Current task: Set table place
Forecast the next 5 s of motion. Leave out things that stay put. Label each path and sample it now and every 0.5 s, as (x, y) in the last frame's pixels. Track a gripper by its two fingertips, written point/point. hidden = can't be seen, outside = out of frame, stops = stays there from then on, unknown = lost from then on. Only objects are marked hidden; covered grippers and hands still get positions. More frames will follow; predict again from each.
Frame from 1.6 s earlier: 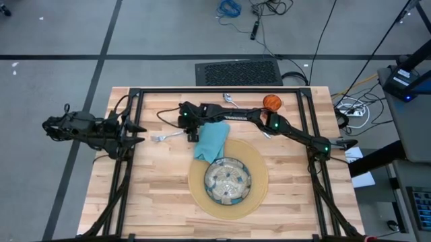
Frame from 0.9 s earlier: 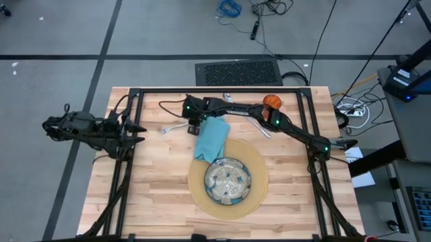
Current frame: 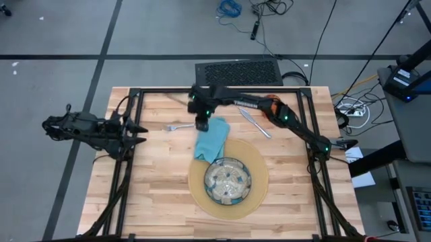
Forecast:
silver fork: (179, 126) (178, 126) (178, 126) (178, 126) (178, 126) (178, 126) (178, 126) (181, 125) (187, 124) (192, 119) (211, 108)
robot's left gripper: (149, 133)/(147, 140) (152, 134)/(151, 142) (154, 135)/(153, 143) (155, 136)/(154, 143) (152, 131)/(157, 136) (156, 136)/(161, 138) (160, 133)/(165, 133) (163, 129)/(168, 129) (171, 124)/(172, 124) (177, 115)/(177, 115) (195, 101)/(195, 101)
robot's right gripper: (196, 123)/(196, 120) (194, 128)/(194, 123) (194, 127)/(195, 123) (194, 120)/(194, 120) (194, 132)/(193, 127) (210, 137)/(208, 128) (220, 154)/(217, 145) (224, 171)/(221, 163) (230, 182)/(226, 174) (226, 183)/(223, 175) (224, 184)/(222, 176)

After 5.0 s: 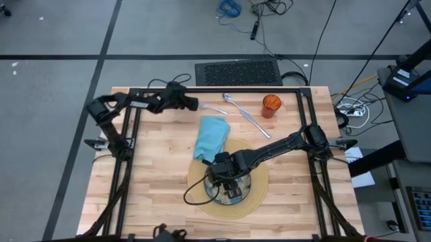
silver fork: (211, 108) (215, 108) (219, 109) (223, 109) stops
teal cloth napkin: (211, 139) (211, 139) (211, 139) (211, 139) (212, 139) (213, 139) (213, 139) (213, 138) (203, 136) (195, 145) (187, 163)
robot's left gripper: (195, 101)/(195, 101) (206, 97)/(206, 97) (204, 100)/(208, 102) (198, 115)/(203, 117) (201, 120)/(205, 123) (211, 121)/(215, 123) (214, 125)/(215, 126) (214, 124)/(214, 124) (204, 123)/(204, 123) (194, 126)/(194, 126) (183, 150)/(183, 150)

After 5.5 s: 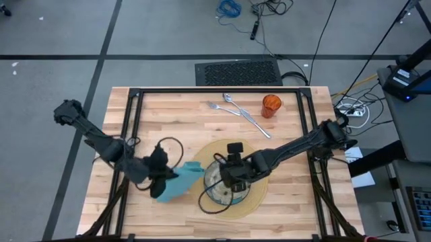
teal cloth napkin: (178, 181) (193, 195) (181, 194) (179, 188) stops
robot's left gripper: (178, 176)/(178, 176) (186, 191)/(186, 191) (182, 181)/(182, 181) (177, 168)/(177, 168) (166, 151)/(173, 156) (167, 167)/(171, 172) (151, 149)/(157, 153) (142, 144)/(148, 148) (144, 143)/(150, 146) (146, 143)/(152, 147) (149, 141)/(155, 145)
robot's right gripper: (227, 168)/(227, 162) (235, 164)/(235, 159) (233, 167)/(233, 162) (233, 173)/(233, 167) (231, 174)/(231, 168) (223, 163)/(223, 157) (215, 155)/(214, 150) (204, 145)/(204, 141) (193, 156)/(192, 151) (188, 172)/(186, 167) (192, 203)/(189, 198)

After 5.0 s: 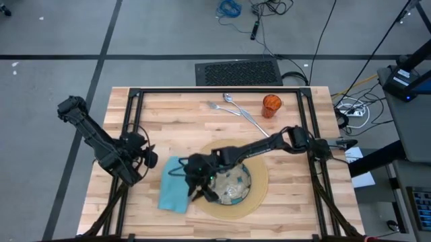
teal cloth napkin: (178, 185) (178, 185) (178, 185) (178, 185) (177, 185) (176, 187) (176, 187) (176, 187) (175, 187) (173, 183) (174, 170)
robot's left gripper: (148, 142)/(154, 146) (151, 141)/(157, 145) (158, 149)/(163, 154) stops
robot's right gripper: (191, 201)/(188, 196) (192, 216)/(189, 212) (194, 213)/(191, 208) (189, 169)/(189, 165) (193, 165)/(193, 161) (185, 170)/(184, 166) (186, 170)/(185, 166) (187, 174)/(186, 170) (182, 170)/(182, 170) (175, 159)/(175, 159) (172, 144)/(172, 144)

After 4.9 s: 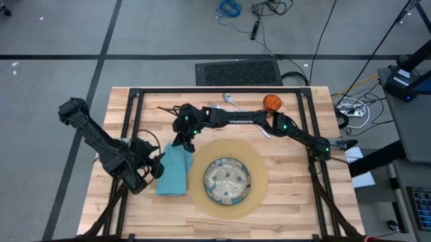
robot's left gripper: (160, 148)/(165, 153) (159, 151)/(164, 156) (159, 170)/(163, 176) (159, 179)/(161, 183) (160, 184)/(165, 191) (165, 183)/(168, 190) (167, 182)/(170, 190) (163, 180)/(166, 187) (167, 176)/(169, 180) (171, 178)/(171, 178) (177, 171)/(177, 171)
robot's right gripper: (172, 145)/(172, 145) (175, 144)/(175, 139) (189, 162)/(187, 157) (198, 172)/(196, 167) (203, 185)/(200, 180) (206, 195)/(203, 192) (204, 197)/(201, 194) (200, 199)/(195, 195) (202, 204)/(197, 200) stops

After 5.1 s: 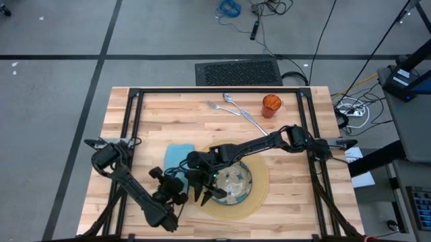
teal cloth napkin: (178, 169) (178, 169) (178, 169) (178, 166) (176, 168) (173, 169) (171, 170) (169, 170) (169, 167) (167, 169) (166, 171)
robot's left gripper: (178, 170)/(178, 170) (176, 169)/(176, 169) (169, 168)/(169, 168) (164, 160)/(164, 160) (163, 168)/(163, 168) (159, 169)/(159, 169) (154, 173)/(157, 177) (145, 176)/(148, 179) (145, 156)/(149, 159) (147, 171)/(151, 174) (132, 181)/(135, 184)
robot's right gripper: (201, 206)/(196, 202) (200, 205)/(195, 201) (201, 206)/(195, 202) (201, 207)/(196, 203) (202, 207)/(197, 203) (202, 207)/(197, 203) (203, 207)/(198, 203) (199, 191)/(195, 187) (190, 165)/(189, 161) (191, 166)/(190, 162) (189, 164)/(187, 159)

